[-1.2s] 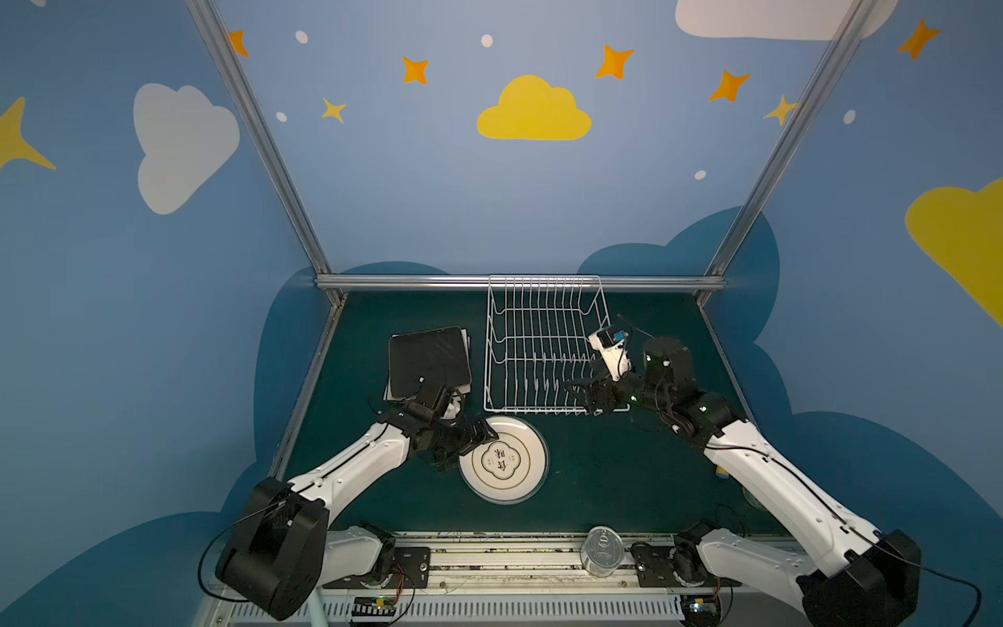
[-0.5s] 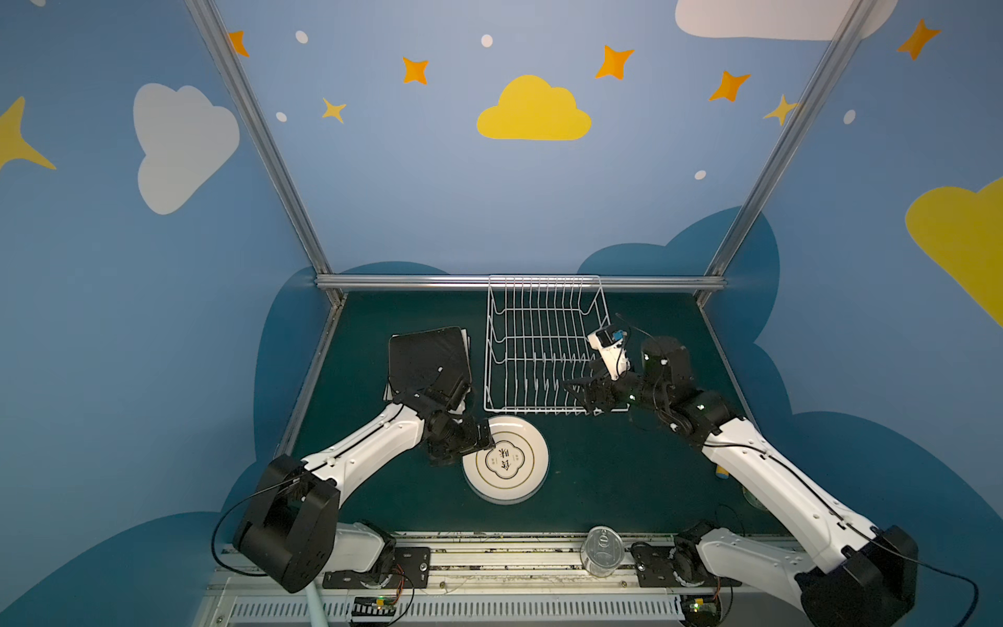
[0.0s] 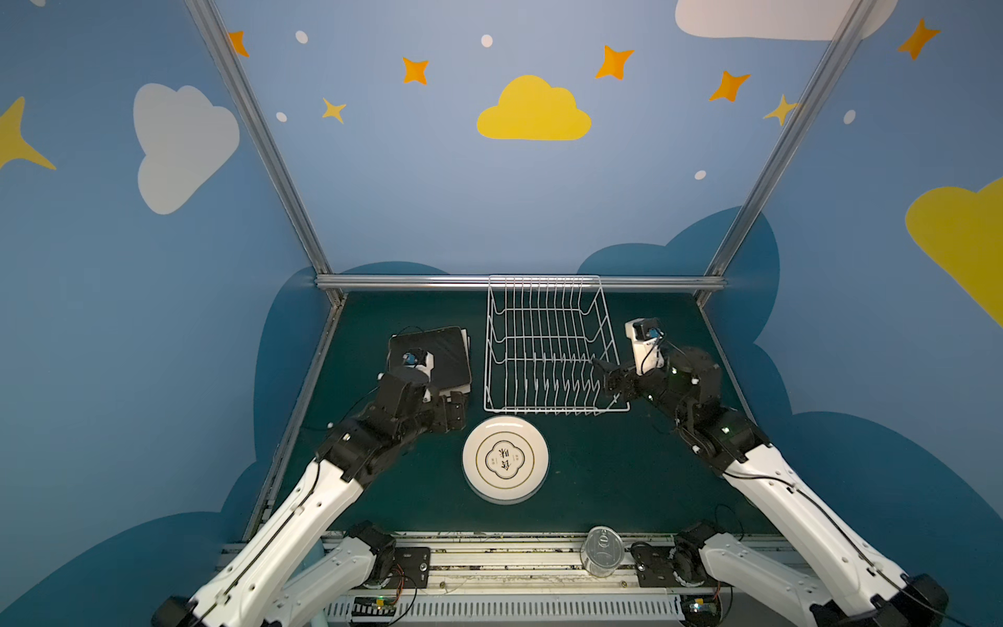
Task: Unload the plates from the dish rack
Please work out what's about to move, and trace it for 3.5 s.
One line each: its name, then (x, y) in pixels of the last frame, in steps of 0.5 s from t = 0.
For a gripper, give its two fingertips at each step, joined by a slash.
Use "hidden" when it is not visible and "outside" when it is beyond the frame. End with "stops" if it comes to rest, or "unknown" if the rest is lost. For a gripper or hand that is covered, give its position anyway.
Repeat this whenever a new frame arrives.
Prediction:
left gripper: (464, 423)/(464, 397) (447, 420)/(447, 396) (430, 416)/(429, 394) (414, 412)/(412, 393) (420, 401)/(417, 384) stops
right gripper: (592, 362)/(603, 384) (610, 371)/(616, 391) (628, 381)/(629, 399) (646, 390)/(643, 406) (643, 382)/(639, 400) stops

